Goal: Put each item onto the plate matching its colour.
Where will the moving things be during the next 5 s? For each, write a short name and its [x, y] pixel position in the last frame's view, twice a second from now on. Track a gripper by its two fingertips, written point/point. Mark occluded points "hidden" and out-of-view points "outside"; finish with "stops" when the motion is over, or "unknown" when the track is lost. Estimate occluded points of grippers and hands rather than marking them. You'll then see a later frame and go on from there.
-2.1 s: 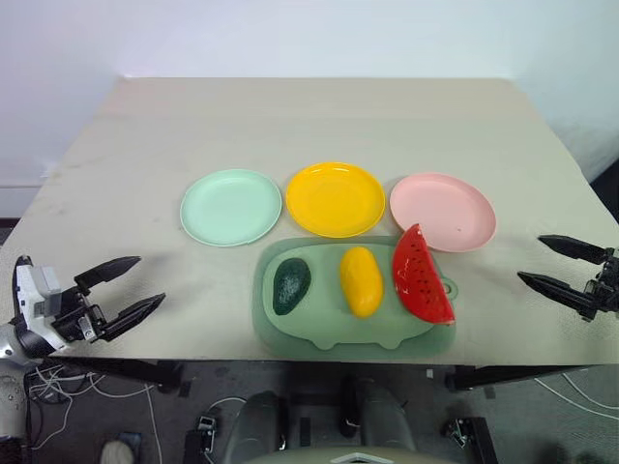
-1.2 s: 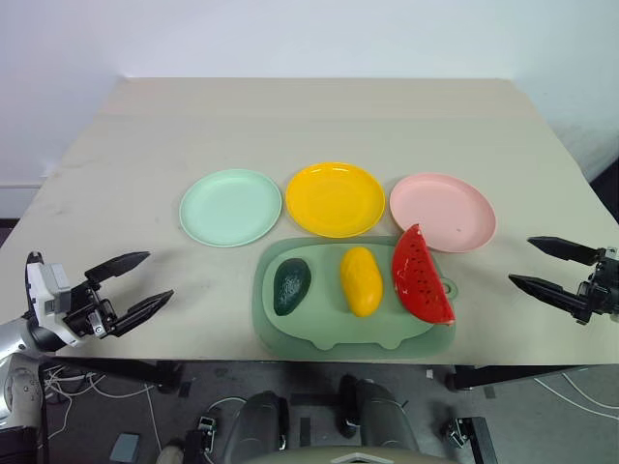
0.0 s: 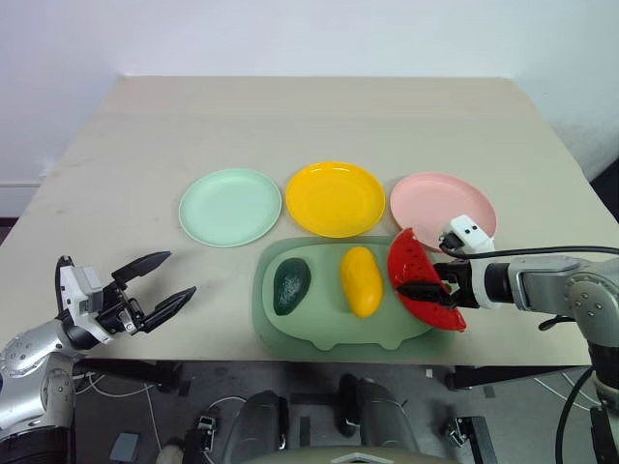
red watermelon slice: [421, 283] [420, 280] [449, 212] [442, 204] [442, 198] stops
yellow mango: [360, 281] [360, 281] [360, 281] [360, 281] [360, 281] [360, 281] [354, 283] [343, 272] [337, 237] [332, 202] [332, 191]
left gripper: [171, 253]/[196, 287] [175, 249]/[200, 283] [181, 247]/[207, 281] [183, 247]/[209, 280] [188, 247]/[213, 280] [190, 245]/[214, 279] [193, 251]/[215, 286] [197, 254]/[218, 290] [201, 253]/[223, 289] [205, 252]/[227, 287] [207, 249]/[229, 285]
right gripper: [411, 271]/[397, 289] [408, 272]/[396, 286] [435, 212]/[422, 221] [437, 202]/[422, 211] [494, 176]/[462, 193] [409, 220]/[384, 242] [369, 251]/[340, 269] [354, 254]/[327, 271] [348, 225]/[323, 242] [342, 197]/[320, 213] [353, 176]/[326, 189]

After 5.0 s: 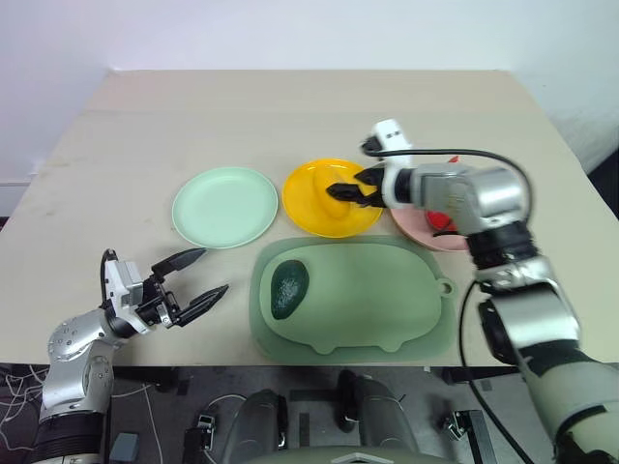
yellow mango: [332, 191] [341, 192] [354, 193] stops
dark green avocado: [290, 286] [290, 286] [290, 286] [290, 286] [290, 286] [276, 265] [250, 232] [230, 206] [232, 208] stops
left gripper: [207, 249]/[229, 285] [211, 249]/[237, 286] [221, 252]/[248, 289] [258, 233]/[291, 263] [281, 254]/[313, 276] [271, 246]/[301, 263] [243, 217]/[273, 231] [221, 191]/[252, 205] [210, 186]/[245, 205] [176, 201]/[208, 229] [162, 226]/[190, 258]
right gripper: [353, 176]/[326, 189] [435, 195]/[418, 226] [507, 230]/[500, 278] [485, 252]/[478, 299] [477, 256]/[467, 302] [471, 252]/[459, 296] [465, 246]/[452, 289] [460, 241]/[446, 283] [457, 241]/[445, 282] [458, 239]/[444, 279] [463, 232]/[447, 271]

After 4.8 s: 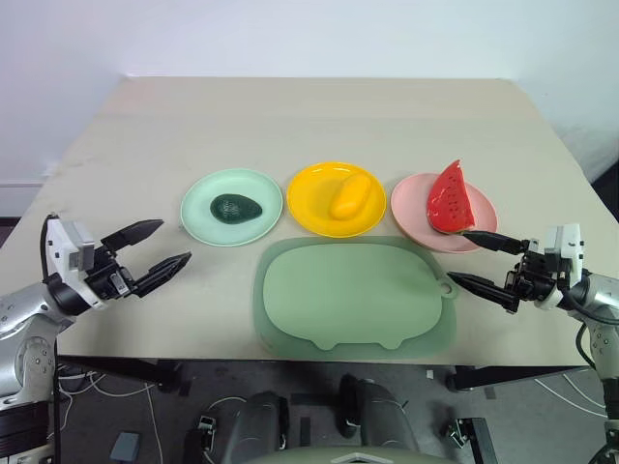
left gripper: [163, 221]/[192, 253] [161, 232]/[187, 264] [163, 231]/[189, 264] [164, 236]/[190, 269] [164, 242]/[189, 276] [162, 241]/[188, 275] [162, 240]/[188, 274] [163, 237]/[189, 272] [166, 235]/[191, 270] [172, 232]/[196, 267] [178, 230]/[201, 265]
right gripper: [461, 233]/[446, 273] [465, 231]/[449, 270] [465, 232]/[449, 270] [466, 234]/[450, 273] [467, 234]/[451, 273] [467, 234]/[451, 272] [467, 233]/[450, 271] [467, 233]/[450, 271] [468, 235]/[450, 272] [469, 239]/[451, 276] [470, 243]/[453, 280]

